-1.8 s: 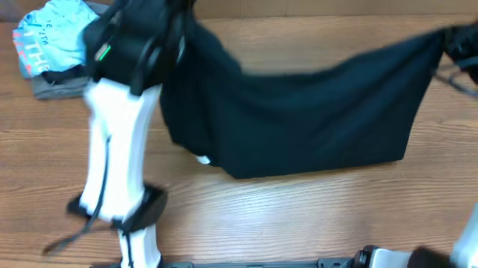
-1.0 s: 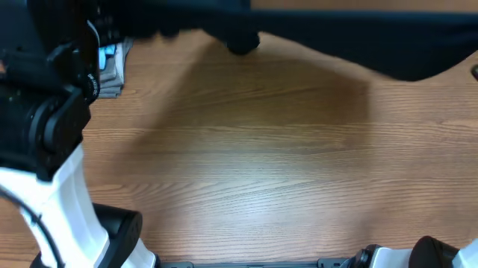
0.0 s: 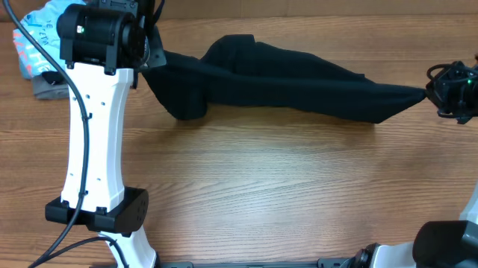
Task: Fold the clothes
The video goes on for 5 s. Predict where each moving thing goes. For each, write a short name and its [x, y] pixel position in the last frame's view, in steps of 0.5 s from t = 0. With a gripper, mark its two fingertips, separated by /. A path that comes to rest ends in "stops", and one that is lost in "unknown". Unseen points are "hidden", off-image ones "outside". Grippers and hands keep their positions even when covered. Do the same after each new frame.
black T-shirt: [265, 82] [284, 98] [287, 123] [290, 66] [284, 62] [273, 107] [276, 108] [288, 74] [278, 53] [265, 70] [278, 96]
robot's left gripper: [135, 60]/[136, 59] [141, 77]/[141, 77] [149, 20]/[149, 20] outside [73, 38]/[73, 38] [120, 76]/[120, 76] [148, 76]/[148, 76] [163, 10]/[163, 10] outside [133, 59]/[133, 59] [137, 98]/[138, 98]
robot's right gripper: [426, 94]/[426, 94] [460, 103]/[460, 103] [454, 55]/[454, 55] outside outside [454, 103]/[454, 103] [450, 91]/[450, 91] [412, 15]/[412, 15] outside [457, 83]/[457, 83] [433, 140]/[433, 140]

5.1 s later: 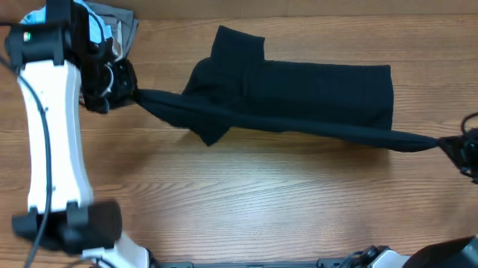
black T-shirt: [280, 98] [295, 116] [300, 128] [303, 138] [307, 140] [312, 138] [315, 136] [317, 136] stops
robot's left gripper: [141, 102]/[141, 102] [182, 165]/[182, 165] [171, 193]/[171, 193] [193, 216]/[193, 216] [196, 198]/[197, 198] [205, 173]/[205, 173] [217, 153]/[218, 153] [219, 144]/[221, 143] [216, 137]/[219, 137] [211, 135]/[227, 135] [202, 137]/[223, 138]
robot's right gripper: [441, 141]/[441, 141] [472, 161]/[472, 161] outside outside outside outside outside [473, 147]/[473, 147] [471, 155]/[472, 155] [457, 138]/[468, 173] [434, 130]/[444, 165]

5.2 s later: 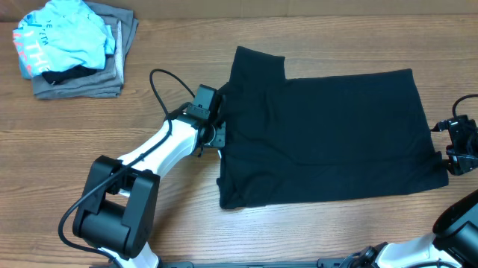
black T-shirt: [319, 138] [319, 138] [319, 138] [314, 136] [313, 136] [313, 136] [312, 136] [296, 131] [258, 124] [249, 124] [249, 124]
robot's left gripper: [206, 136]/[219, 136] [216, 127]/[216, 127] [212, 129]/[214, 129] [183, 114]/[188, 114] [166, 101]/[166, 101] [211, 104]/[211, 104] [222, 128]/[222, 128] [210, 119]/[212, 119] [158, 116]/[169, 115] [159, 91]/[173, 90] [209, 138]/[209, 138]
robot's right gripper: [432, 131]/[442, 160] [431, 131]/[441, 159] [431, 132]/[441, 160] [428, 137]/[438, 163] [427, 137]/[437, 163] [428, 136]/[438, 162] [428, 137]/[438, 163] [427, 138]/[438, 164] [423, 139]/[434, 165] [381, 124]/[398, 143] [362, 142]/[362, 142]

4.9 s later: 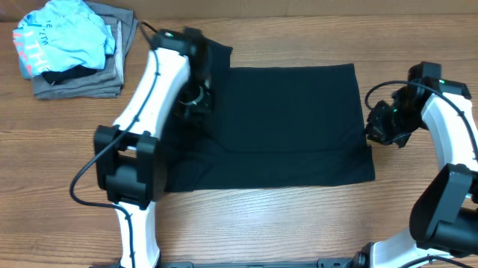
black T-shirt: [249, 124] [249, 124] [249, 124] [246, 125] [242, 127] stops
robot's left gripper: [201, 126]/[201, 126] [213, 165]/[213, 165] [199, 176]/[201, 176] [188, 176]/[190, 175] [178, 175]/[178, 175] [153, 117]/[183, 110] [158, 32]/[193, 29] [170, 42]/[200, 44] [172, 39]/[202, 44] [171, 41]/[199, 45] [170, 43]/[198, 47]
robot's right gripper: [363, 135]/[366, 137] [353, 154]/[353, 154] [352, 173]/[352, 173] [365, 177]/[365, 177] [375, 182]/[375, 182] [376, 119]/[391, 141] [345, 91]/[367, 114] [327, 108]/[355, 128] [328, 110]/[357, 130] [331, 108]/[360, 127] [334, 107]/[363, 127]

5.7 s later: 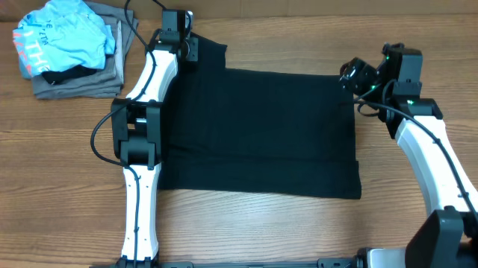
black T-shirt: [239, 128] [239, 128] [239, 128] [239, 128] [239, 128] [241, 130] [242, 134] [243, 141] [241, 150] [239, 155] [238, 157]
robot's left gripper: [181, 46]/[190, 46] [182, 47]/[188, 47] [182, 47]/[188, 47] [183, 48]/[188, 48] [186, 48]/[186, 48] [182, 52]/[182, 52] [172, 51]/[172, 51] [168, 82]/[168, 82] [160, 102]/[160, 102] [155, 115]/[155, 115] [150, 142]/[150, 142]
robot's right gripper: [342, 68]/[366, 83] [341, 54]/[365, 66] [337, 75]/[356, 84] [342, 79]/[350, 82] [349, 82]/[349, 83] [353, 86]/[353, 86] [357, 94]/[357, 94] [365, 104]/[365, 104] [364, 122]/[364, 122] [351, 136]/[351, 137] [355, 144]/[355, 144]

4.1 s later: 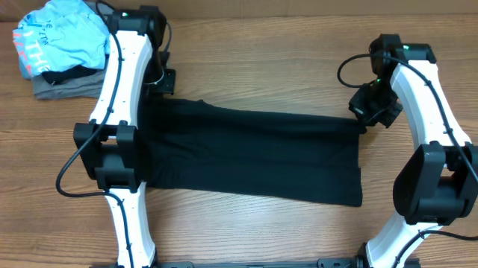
black T-shirt: [241, 151] [238, 156] [238, 158] [237, 159] [236, 159] stops
robot's left gripper: [157, 106]/[157, 106] [155, 122]/[155, 122] [149, 144]/[150, 144] [140, 151]/[141, 151] [124, 154]/[151, 152] [129, 139]/[152, 137] [167, 122]/[168, 122] [160, 146]/[160, 146] [158, 157]/[158, 157] [148, 160]/[148, 160] [129, 141]/[137, 139]
robot's right gripper: [363, 127]/[363, 127] [351, 138]/[351, 138] [357, 145]/[357, 145] [359, 150]/[359, 150] [346, 150]/[377, 165] [326, 139]/[356, 151] [331, 148]/[334, 150] [326, 166]/[326, 166] [327, 166]/[327, 166] [332, 164]/[332, 164] [340, 140]/[369, 160]

